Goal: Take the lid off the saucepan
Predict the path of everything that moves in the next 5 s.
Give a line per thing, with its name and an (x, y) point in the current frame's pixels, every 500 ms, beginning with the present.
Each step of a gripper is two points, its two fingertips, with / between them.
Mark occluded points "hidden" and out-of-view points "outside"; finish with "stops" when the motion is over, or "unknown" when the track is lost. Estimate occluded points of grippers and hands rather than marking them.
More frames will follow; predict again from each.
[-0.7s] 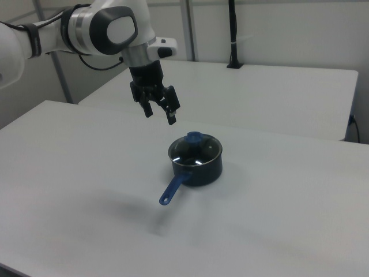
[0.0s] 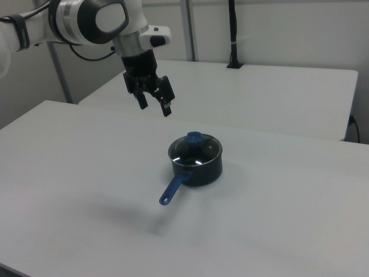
glass lid with blue knob: (195, 149) (195, 149) (195, 149) (195, 149) (195, 149) (195, 149) (197, 150) (198, 150) (193, 139) (187, 128) (161, 120)
gripper: (168, 115)/(146, 108) (169, 117)/(148, 111) (180, 112)/(159, 106) (194, 127)/(172, 121) (202, 138)/(181, 133) (208, 141)/(187, 136) (207, 144)/(189, 140) (206, 144)/(191, 142) (207, 139)/(192, 137) (202, 123)/(187, 121) (166, 106)/(151, 106)

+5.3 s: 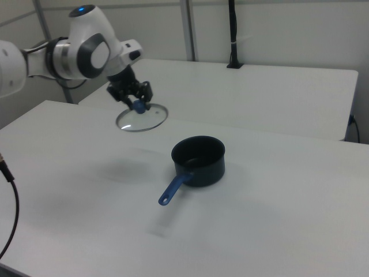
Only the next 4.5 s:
glass lid with blue knob: (142, 117) (118, 141) (105, 160) (105, 172) (108, 179) (111, 185) (113, 190) stops
gripper: (149, 108)/(134, 109) (122, 131)/(106, 131) (114, 150)/(97, 150) (114, 163)/(98, 163) (118, 173)/(102, 173) (119, 179)/(103, 179) (120, 183)/(104, 183) (121, 185)/(100, 185) (120, 165)/(95, 165) (118, 134)/(94, 133)

